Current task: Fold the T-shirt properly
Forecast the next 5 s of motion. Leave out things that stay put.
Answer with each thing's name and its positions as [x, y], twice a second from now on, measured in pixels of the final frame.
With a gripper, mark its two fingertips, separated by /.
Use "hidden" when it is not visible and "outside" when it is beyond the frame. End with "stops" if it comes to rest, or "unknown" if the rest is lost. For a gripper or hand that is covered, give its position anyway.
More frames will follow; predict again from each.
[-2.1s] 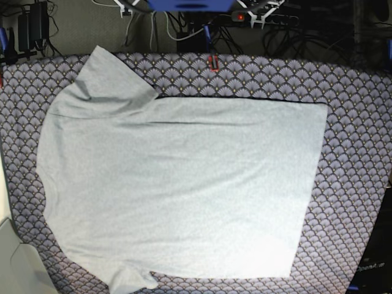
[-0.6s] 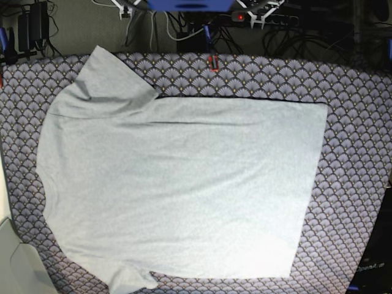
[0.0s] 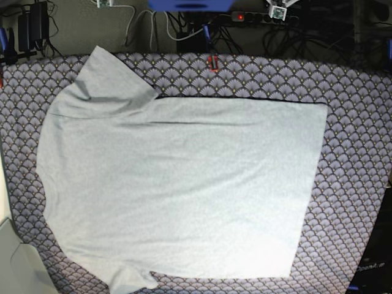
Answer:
robot's left gripper: [267, 7]/[266, 7] [280, 43]/[279, 42] [315, 67]/[302, 68] [332, 86]/[320, 90] [333, 93]/[321, 97] [334, 94]/[322, 97] [334, 99]/[323, 104] [331, 107]/[321, 113] [323, 111]/[313, 117] [314, 112]/[314, 113] [321, 98]/[320, 98]
robot's right gripper: outside [73, 40]/[72, 40] [86, 76]/[71, 73] [80, 88]/[68, 82] [86, 80]/[74, 74] [100, 76]/[91, 71] [98, 70]/[96, 70] [98, 70]/[96, 69] [97, 71]/[96, 70] [97, 71]/[96, 70] [100, 67]/[99, 67]

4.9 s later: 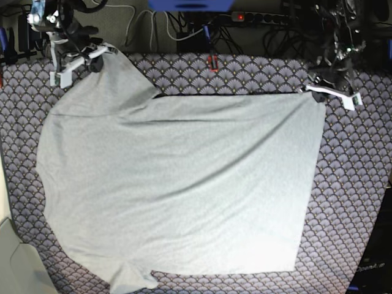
light grey T-shirt: [174, 178] [183, 166] [184, 161] [183, 178] [183, 197] [182, 199] stops
robot's left gripper: [316, 101]/[315, 101] [337, 90]/[336, 91] [339, 90]/[338, 91] [335, 127]/[334, 127] [337, 164]/[337, 165] [325, 194]/[324, 194] [323, 192]/[322, 192] [323, 193]/[322, 193] [323, 192]/[322, 193] [331, 190]/[315, 195] [329, 161]/[312, 165]
robot's right gripper: [100, 69]/[99, 68] [90, 62]/[89, 62] [78, 62]/[76, 62] [74, 117]/[73, 117] [63, 169]/[61, 169] [71, 192]/[70, 192] [74, 204]/[73, 204] [95, 205]/[94, 206] [93, 211]/[91, 212] [108, 205]/[95, 209] [75, 188]/[60, 193]

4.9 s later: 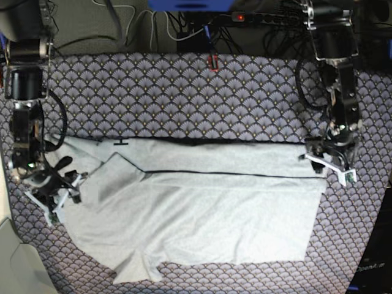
light grey T-shirt: [182, 200] [182, 200] [182, 200] [182, 200] [182, 200] [183, 198] [183, 196] [187, 174] [191, 153] [193, 142] [193, 141]
robot's left gripper: [330, 168]/[314, 172] [323, 155]/[307, 160] [323, 148]/[307, 153] [325, 150]/[309, 155] [338, 148]/[323, 155] [328, 155]/[322, 157] [327, 144]/[326, 144] [338, 125]/[337, 125] [346, 99]/[345, 99] [351, 88]/[349, 88] [356, 85]/[339, 88]
robot's right gripper: [81, 201]/[66, 205] [58, 159]/[43, 161] [65, 139]/[50, 142] [63, 137]/[61, 137] [63, 137]/[61, 137] [63, 136]/[61, 136] [63, 132]/[62, 132] [49, 106]/[47, 106] [48, 80]/[47, 81] [48, 68]/[46, 69] [52, 66]/[40, 70]

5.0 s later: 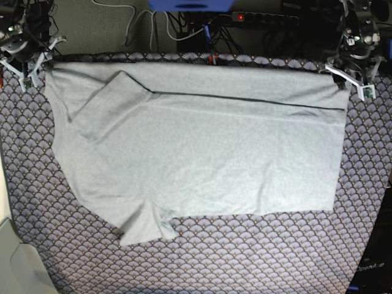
robot's left gripper: [356, 85]/[339, 88] [381, 101]/[363, 106] [380, 155]/[362, 164] [369, 189]/[352, 196] [350, 196]/[332, 199] [342, 194]/[325, 197] [343, 197]/[325, 200] [343, 196]/[325, 199] [343, 201]/[325, 204] [338, 201]/[320, 204] [337, 188]/[319, 191]
robot's right gripper: [52, 66]/[40, 70] [19, 89]/[6, 92] [43, 181]/[30, 184] [79, 202]/[67, 205] [82, 204]/[70, 207] [79, 194]/[66, 195] [92, 201]/[79, 202] [86, 195]/[85, 195] [88, 197]/[87, 197] stops

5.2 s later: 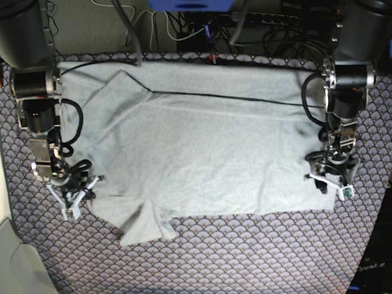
light grey T-shirt: [193, 141] [193, 141] [193, 141] [194, 140] [194, 139] [195, 137] [193, 126] [193, 113] [193, 110] stops
robot's left gripper: [339, 186]/[323, 191] [337, 184]/[321, 190] [330, 188]/[330, 188] [333, 186]/[332, 186] [340, 188]/[339, 188] [342, 187]/[341, 187] [336, 172]/[335, 172] [349, 147]/[349, 147] [350, 133]/[349, 133] [351, 132]/[350, 132] [349, 125]/[348, 125]
robot's right gripper: [91, 196]/[90, 196] [91, 196]/[89, 196] [87, 194]/[86, 195] [88, 186]/[87, 187] [82, 183]/[81, 183] [79, 181]/[78, 181] [70, 164]/[69, 165] [66, 131]/[64, 132] [58, 119]/[56, 120] [59, 107]/[57, 107] [55, 99]/[53, 99]

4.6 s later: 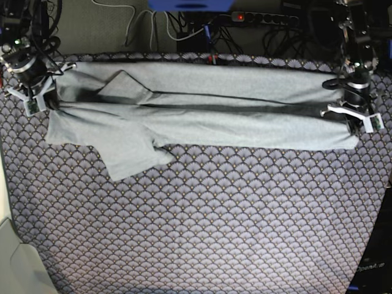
robot's left gripper: [352, 134]/[351, 134] [349, 123]/[348, 123] [358, 119]/[339, 125] [369, 119]/[350, 126] [367, 118]/[348, 126] [367, 119]/[348, 127] [367, 122]/[348, 130] [367, 123]/[348, 131] [367, 123]/[348, 131] [365, 114]/[347, 122] [364, 114]/[346, 122]
robot's right gripper: [57, 106]/[56, 106] [56, 96]/[55, 97] [60, 86]/[46, 91] [66, 144]/[51, 152] [110, 165]/[98, 172] [115, 162]/[103, 167] [120, 161]/[113, 165] [122, 158]/[121, 159] [97, 127]/[95, 128] [86, 108]/[84, 109] [88, 97]/[86, 98]

